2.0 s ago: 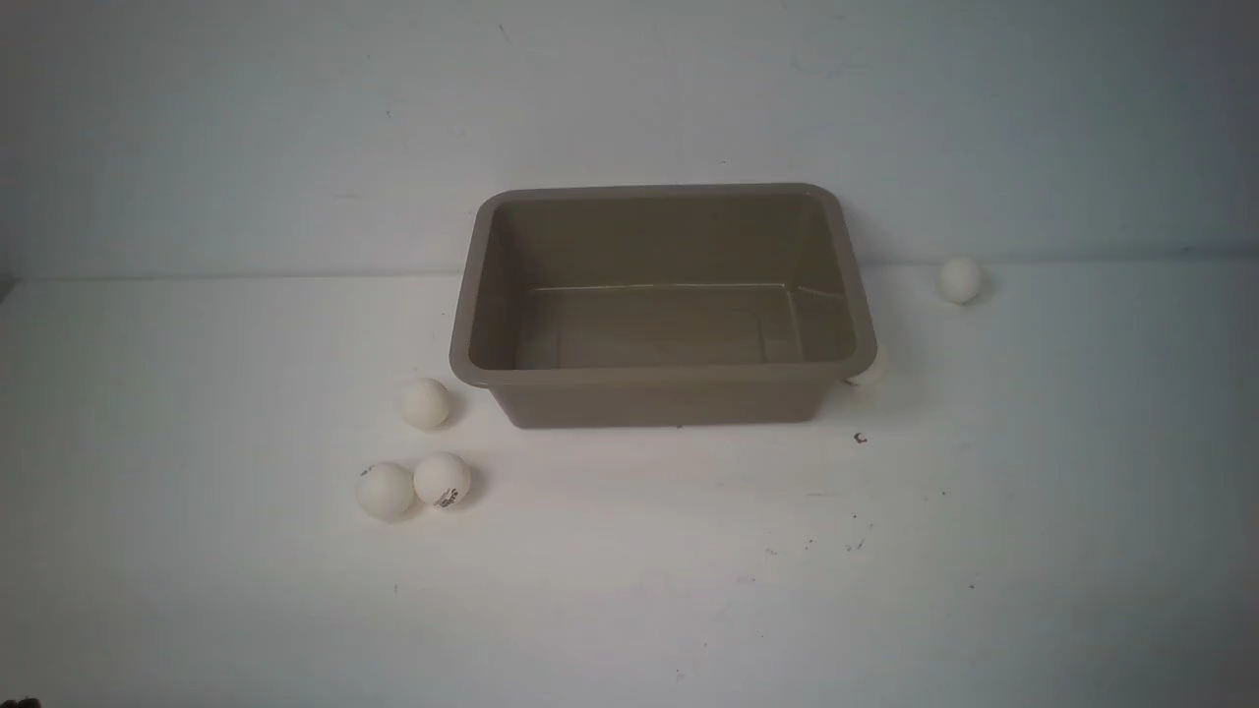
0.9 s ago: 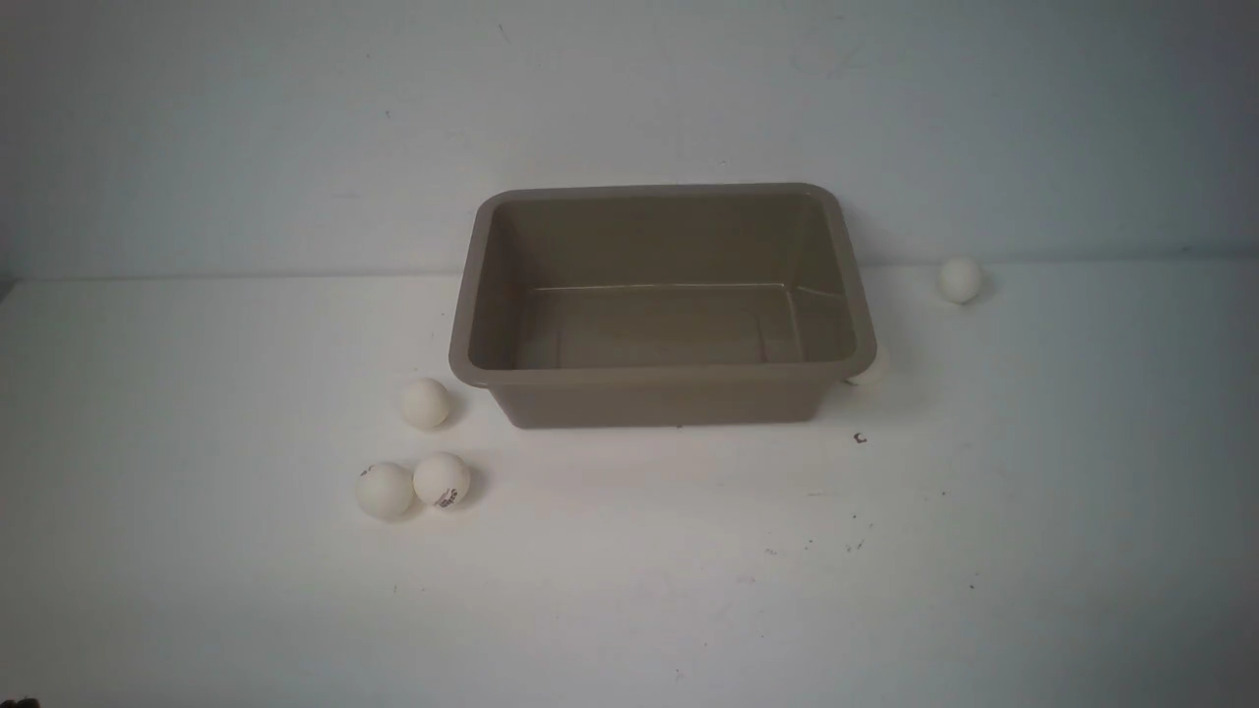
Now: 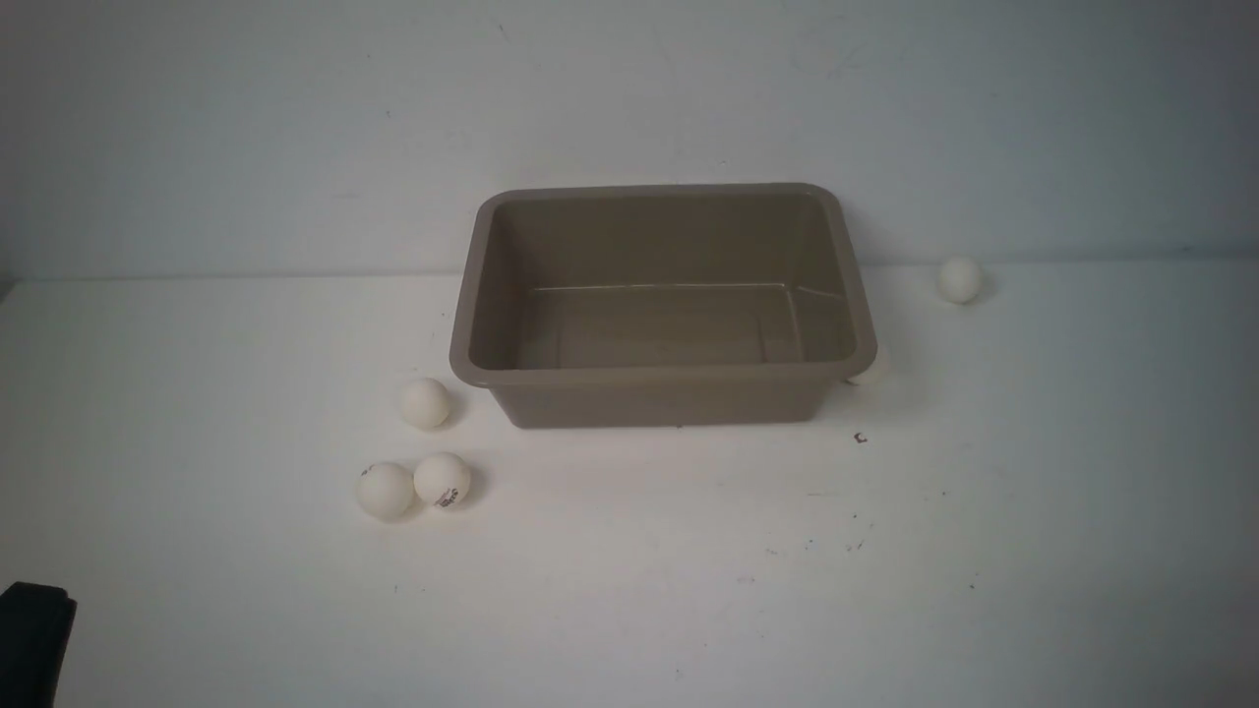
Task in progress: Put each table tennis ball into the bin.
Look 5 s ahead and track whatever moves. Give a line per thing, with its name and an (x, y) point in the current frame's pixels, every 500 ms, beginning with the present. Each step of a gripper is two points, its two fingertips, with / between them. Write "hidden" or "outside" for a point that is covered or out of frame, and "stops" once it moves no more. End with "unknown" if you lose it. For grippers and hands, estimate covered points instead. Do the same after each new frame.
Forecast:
robot's left gripper: (29, 599)/(29, 599) outside outside (46, 294)/(48, 294) (150, 332)/(157, 333) (204, 373)/(210, 375) (193, 343)/(200, 345) (255, 367)/(261, 370) (334, 388)/(368, 427) (369, 464)/(379, 526) (378, 472)/(388, 532)
robot's right gripper: outside outside outside outside (1190, 637)/(1190, 637) (1225, 612)/(1225, 612) outside outside (1086, 182)/(1086, 182) (1082, 189)/(1082, 189) (1079, 195)/(1079, 195)

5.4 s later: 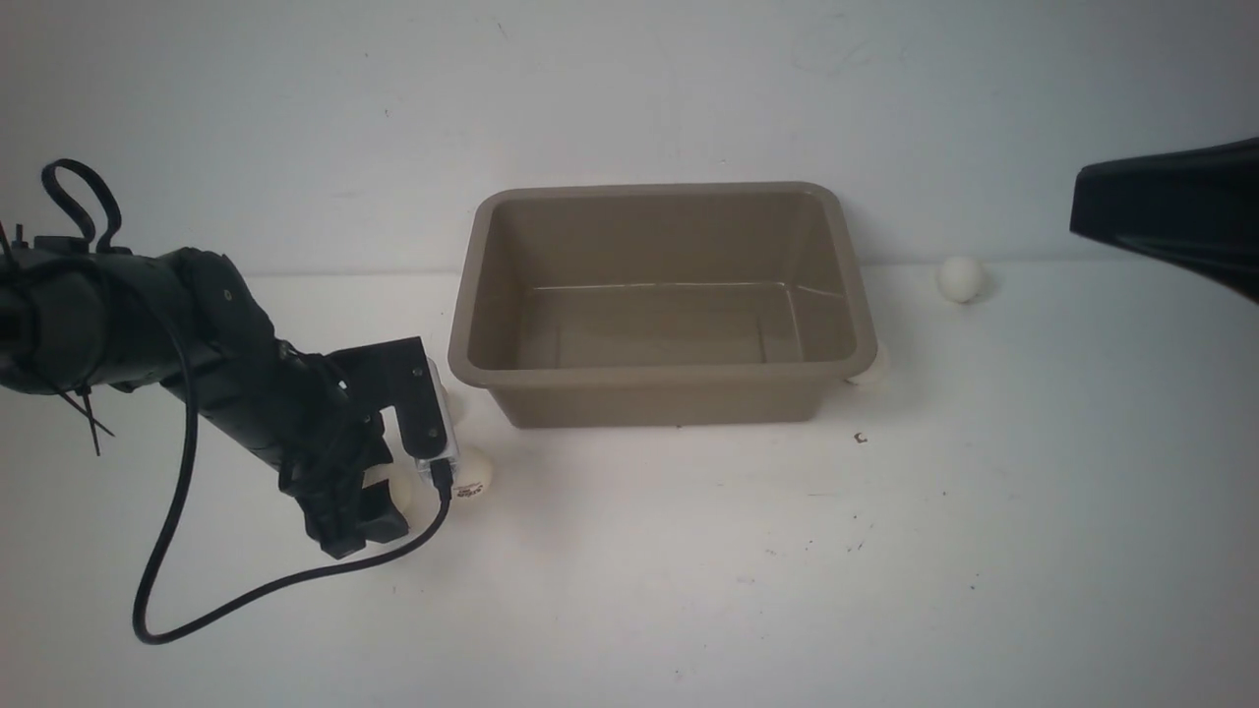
white table tennis ball: (390, 492) (447, 320) (527, 236) (577, 263) (589, 308) (585, 317) (598, 345) (621, 377) (627, 382) (605, 388) (582, 389)
white table tennis ball: (464, 472) (464, 466) (462, 461) (452, 455) (443, 443) (436, 441) (427, 442) (411, 442) (388, 444) (373, 449) (352, 452)
robot's left gripper: (382, 473)/(394, 530) (374, 408)/(388, 451) (542, 224)/(562, 262) (566, 246)/(586, 281) (589, 235)/(622, 282) (299, 213)/(351, 253) (363, 366)/(415, 388) (371, 403)/(428, 425) (356, 426)/(415, 447) (362, 453)/(404, 467) (368, 193)/(416, 211)
robot's right gripper: (1078, 196)/(1078, 196) (1079, 194)/(1079, 194) (1083, 187)/(1083, 187) (1087, 180)/(1087, 180) (1090, 176)/(1090, 176) (1100, 161)/(1100, 161) stops

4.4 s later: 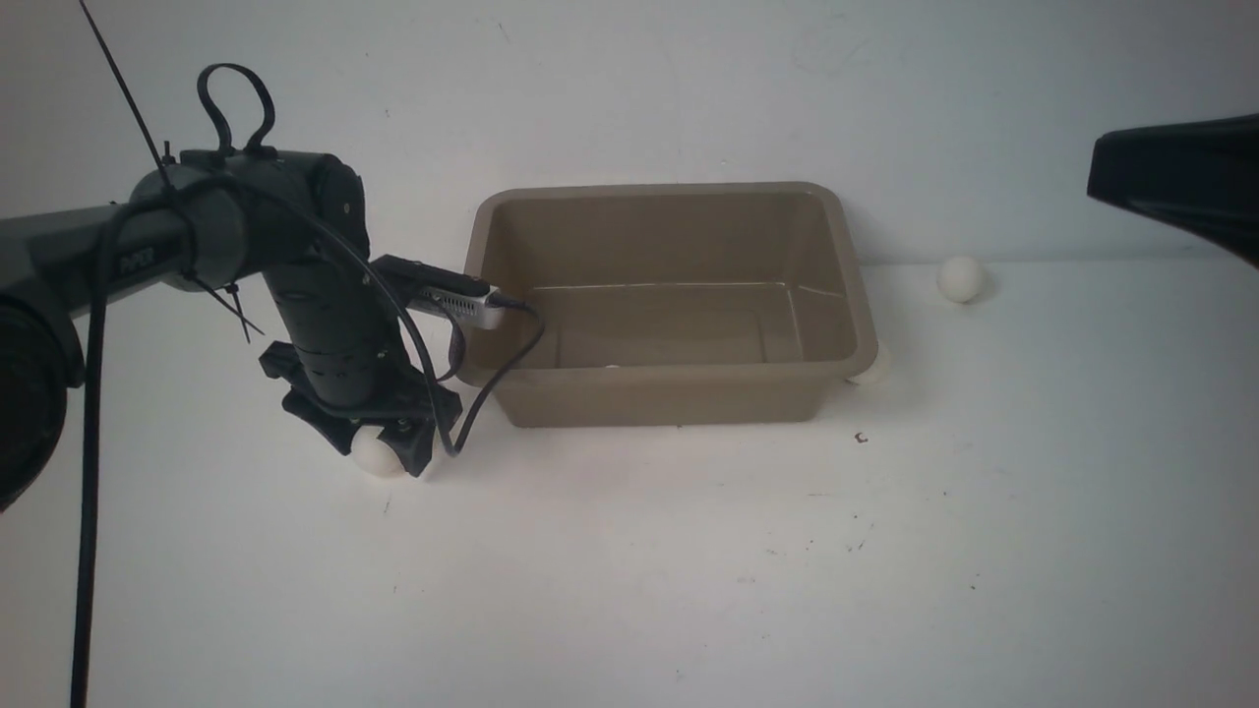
white table tennis ball: (612, 387) (580, 389) (590, 387) (597, 386) stops
white table tennis ball: (378, 448) (352, 452) hidden hidden hidden (629, 312) (676, 305) (719, 316) (742, 325) (737, 324) (715, 313)
white table tennis ball: hidden (425, 403) (425, 403) (425, 403) (425, 403) (425, 403) (425, 403) (425, 403) (425, 403) (388, 354) (458, 279)
robot's left gripper: (362, 451)/(407, 465) (328, 293)/(375, 311) (527, 293)/(565, 315) (515, 249)/(566, 289) (296, 130)/(339, 177) (320, 339)/(331, 389) (367, 333)/(369, 388) (390, 346)/(400, 404) (413, 365)/(427, 419) (415, 372)/(430, 401) (456, 187)/(477, 227)
robot's right gripper: (1099, 162)/(1099, 162) (1103, 157)/(1103, 157) (1104, 155)/(1104, 155) (1096, 166)/(1096, 166) (1093, 170)/(1093, 170) (1092, 173)/(1092, 173) (1090, 175)/(1090, 175) (1089, 177)/(1089, 177) (1090, 176)/(1090, 176) (1101, 160)/(1101, 160) (1187, 39)/(1187, 39)

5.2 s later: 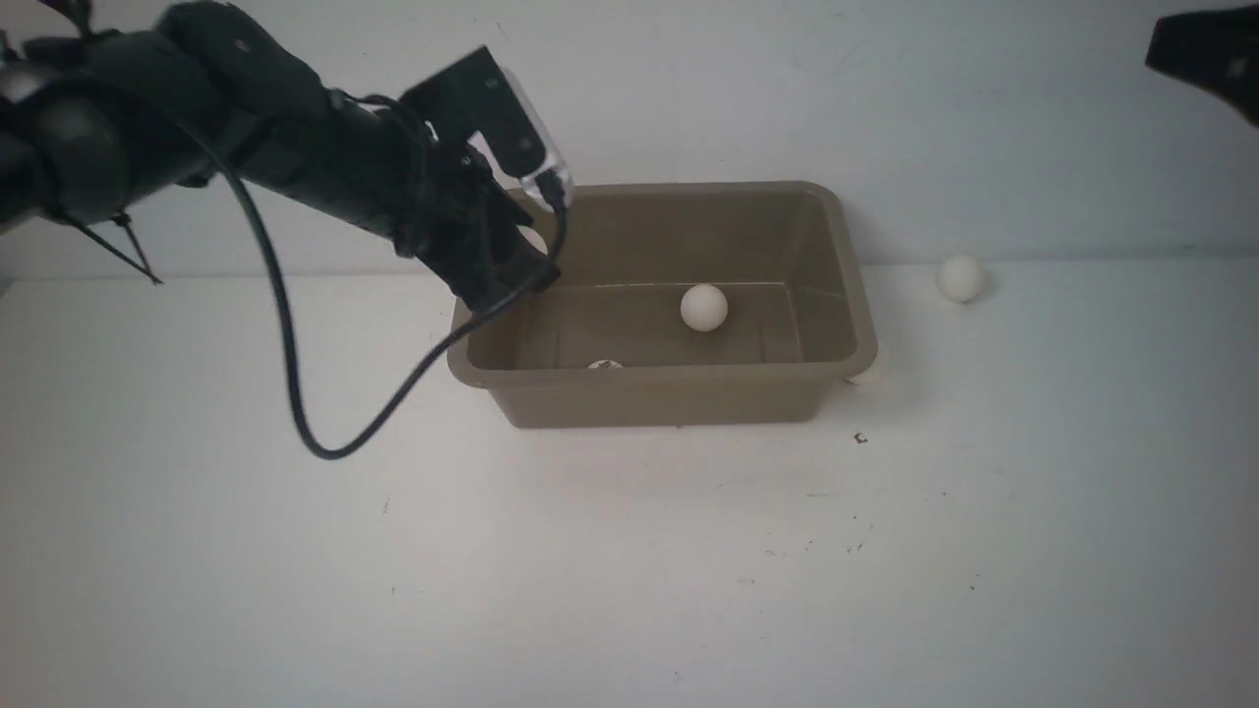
white table tennis ball: (704, 307) (677, 303) (663, 311) (663, 315) (671, 316) (680, 318) (687, 319) stops
white table tennis ball: (521, 252) hidden (561, 252) (596, 265) (598, 291) (601, 317) (605, 338) (615, 346) (626, 347) stops
robot's left gripper: (528, 235)/(548, 274) (531, 295)/(553, 331) (565, 237)/(587, 276) (600, 250)/(621, 287) (598, 210)/(641, 267) (589, 20)/(652, 85) (603, 118)/(642, 170) (565, 97)/(598, 148) outside outside outside
robot's right gripper: (1159, 43)/(1159, 43) (1089, 109)/(1090, 109) (1011, 189)/(1046, 167) (992, 226)/(1052, 197) (988, 235)/(1050, 213) outside outside (1011, 220)/(1041, 211) (951, 242)/(1015, 228) (941, 274)/(1002, 262) (918, 293)/(957, 283)

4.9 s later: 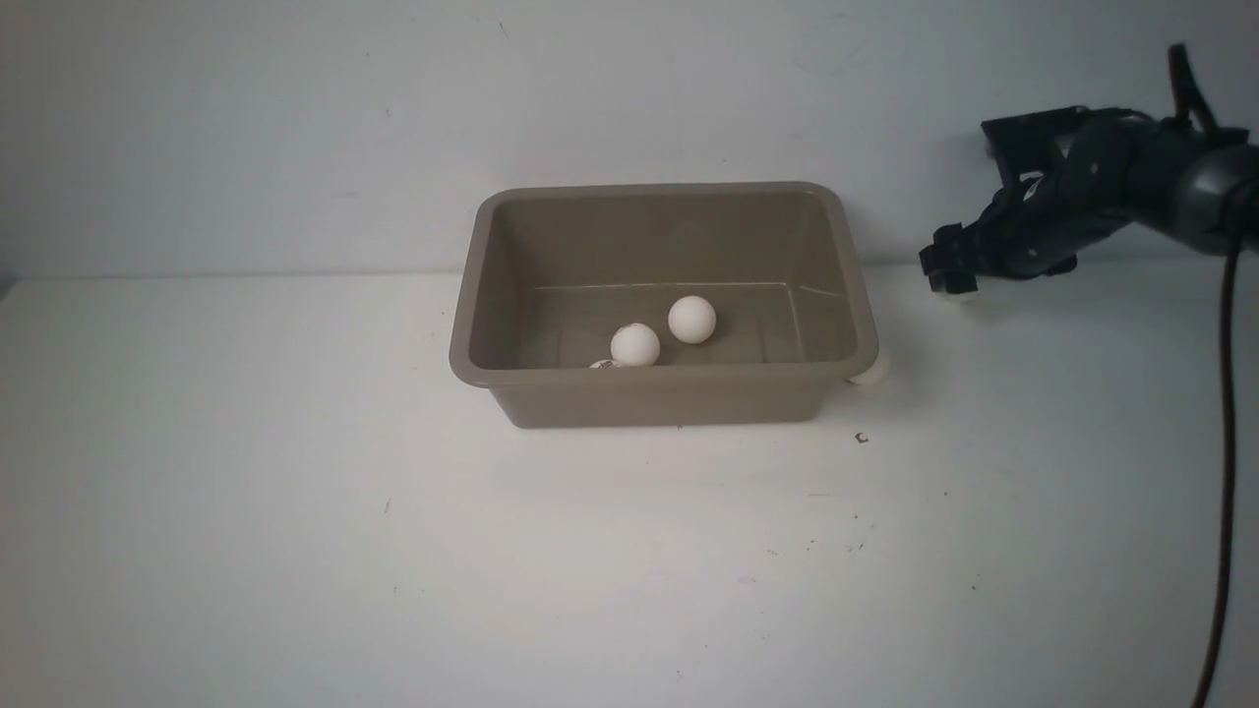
white table tennis ball: (960, 279) hidden hidden hidden (676, 361) stops
robot's right gripper: (920, 293)/(959, 283) (931, 300)/(972, 288) (743, 155)/(785, 135) (661, 285)/(696, 257) (665, 238)/(715, 197) (920, 211)/(962, 189) (943, 334)/(973, 294) (877, 384)/(903, 340) (866, 362)/(897, 318) (849, 384)/(878, 345) (851, 352)/(877, 323)

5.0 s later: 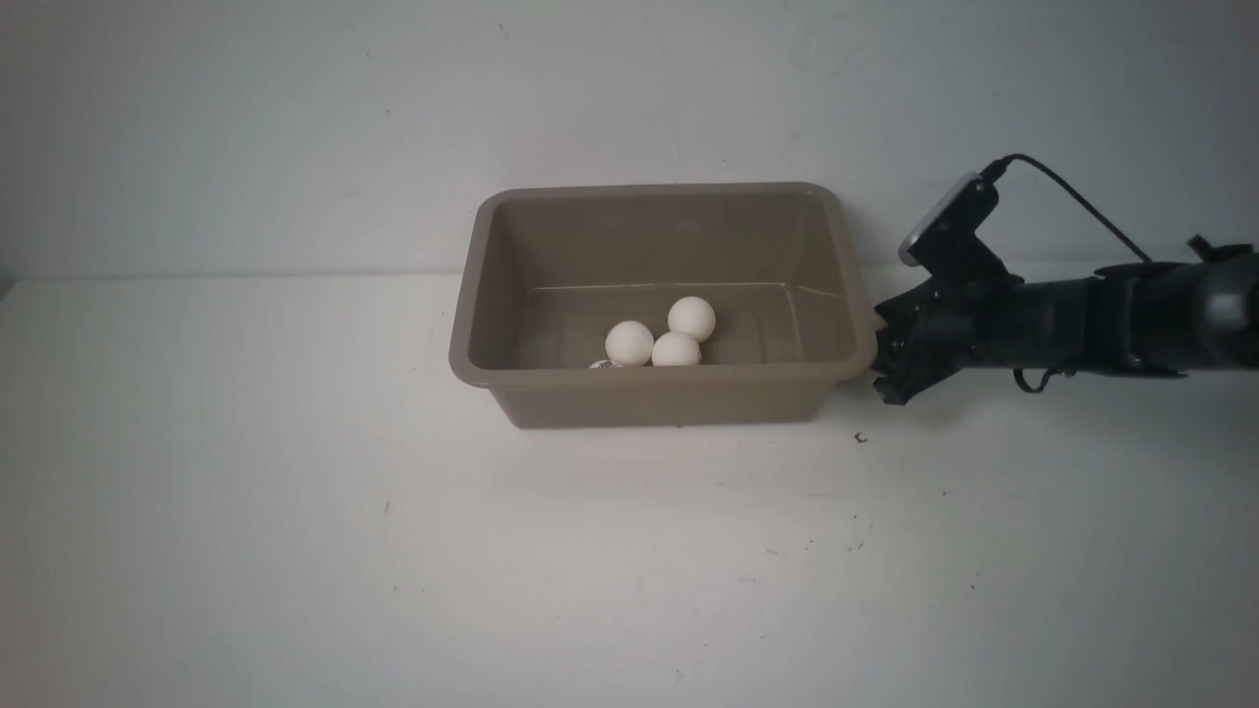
white table tennis ball: hidden (897, 195) (749, 252) (735, 319) (723, 353) (716, 341) stops
robot's left gripper: outside outside outside outside outside outside outside/(15, 526) (54, 514)/(113, 539) (50, 503)/(110, 529) outside outside
robot's right gripper: (851, 352)/(877, 323) (882, 216)/(913, 189) (736, 266)/(767, 235) (722, 320)/(752, 292) (742, 238)/(774, 210) (1061, 206)/(1062, 205) (1106, 449)/(1107, 448) (1121, 512)/(1123, 511) (1098, 512)/(1099, 512) stops

